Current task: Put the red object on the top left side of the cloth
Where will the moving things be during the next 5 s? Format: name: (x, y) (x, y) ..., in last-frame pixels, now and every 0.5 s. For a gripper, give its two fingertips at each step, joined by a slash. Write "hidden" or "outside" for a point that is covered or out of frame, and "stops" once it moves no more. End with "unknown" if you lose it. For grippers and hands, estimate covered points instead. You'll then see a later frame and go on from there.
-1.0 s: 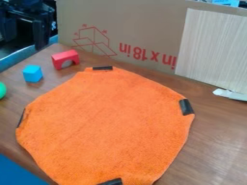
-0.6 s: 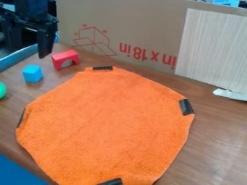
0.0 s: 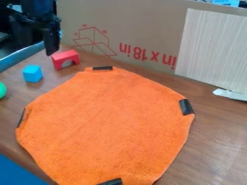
black robot gripper: (51, 55)/(24, 46) (51, 56)/(29, 47) (54, 54)/(33, 45) (56, 53)/(37, 43) (60, 53)/(41, 44) (63, 53)/(45, 44) (66, 56)/(48, 48) (67, 57)/(49, 49) (68, 58)/(50, 50) (70, 59)/(52, 51) (68, 60)/(54, 54)

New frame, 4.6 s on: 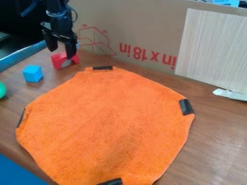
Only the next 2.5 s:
red arch block: (65, 59) (64, 58) (65, 59) (72, 59) (82, 59) (95, 64)
black robot gripper: (70, 59)/(53, 51) (68, 61)/(54, 54) (69, 63)/(58, 57) (74, 64)/(64, 58) (84, 63)/(73, 57) (96, 69)/(86, 62)

